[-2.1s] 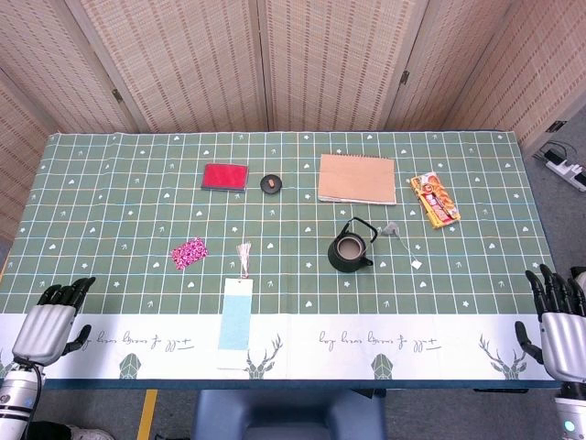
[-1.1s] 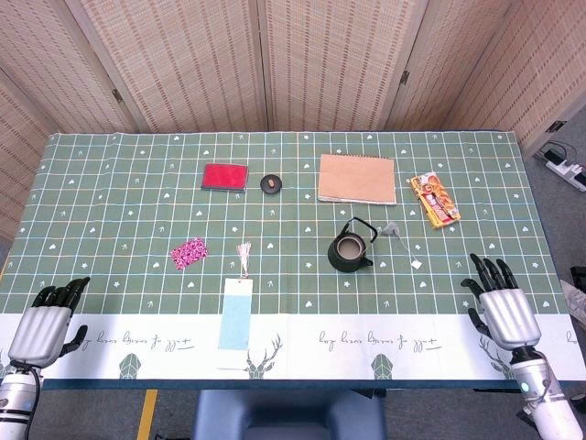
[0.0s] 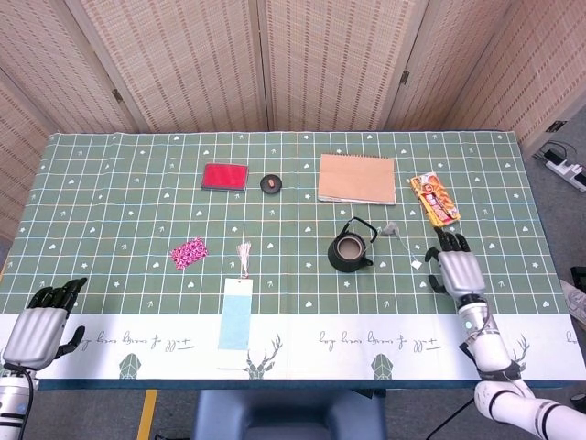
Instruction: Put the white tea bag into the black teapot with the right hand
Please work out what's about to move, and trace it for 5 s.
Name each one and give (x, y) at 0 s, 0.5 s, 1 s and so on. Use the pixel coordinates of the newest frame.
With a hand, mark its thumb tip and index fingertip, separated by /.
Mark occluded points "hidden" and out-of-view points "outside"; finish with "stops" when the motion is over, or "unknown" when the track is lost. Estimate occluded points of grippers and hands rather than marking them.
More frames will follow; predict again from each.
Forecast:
white tea bag: (392, 230) (392, 230) (392, 230) (392, 230) (392, 230) (392, 230) (392, 230) (392, 230) (392, 230) (392, 240) (393, 291)
right robot hand: (430, 277)/(426, 259) (424, 273)/(419, 256) (421, 272)/(418, 255) (418, 271)/(415, 258) (416, 270)/(414, 260) (416, 269)/(414, 262) (416, 269)/(416, 263) (417, 269)/(417, 264) (416, 267)/(417, 262) (414, 260)/(415, 255) (410, 243)/(411, 237)

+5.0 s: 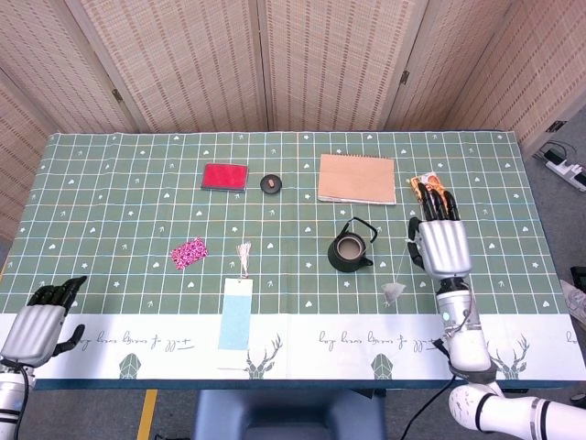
white tea bag: (393, 291) (384, 215) (360, 259) (347, 245) (346, 243) (347, 246) stops
left robot hand: (82, 326)/(85, 277) (77, 323)/(79, 273) (73, 321)/(73, 271) (73, 322)/(74, 272) (72, 322)/(73, 272) (72, 322)/(72, 272) (72, 323)/(72, 273) (71, 323)/(70, 273) (70, 323)/(70, 272) stops
right robot hand: (410, 243)/(411, 237) (396, 232)/(397, 226) (377, 225)/(378, 220) (364, 221)/(364, 216) (359, 222)/(359, 217) (357, 234)/(355, 228) (354, 253)/(351, 244) (347, 267)/(343, 252) (353, 272)/(341, 246) (371, 275)/(364, 252) (373, 286)/(368, 256)

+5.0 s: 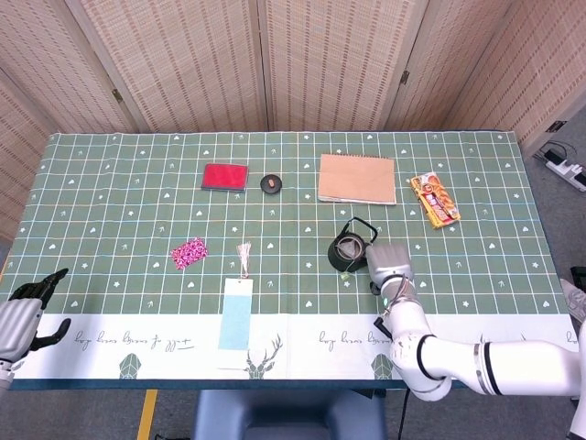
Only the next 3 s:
right robot hand: (373, 286)/(368, 256) (363, 280)/(355, 251) (356, 279)/(347, 250) (356, 280)/(348, 251) (367, 283)/(356, 244) (424, 281)/(414, 230) (494, 316)/(494, 268)

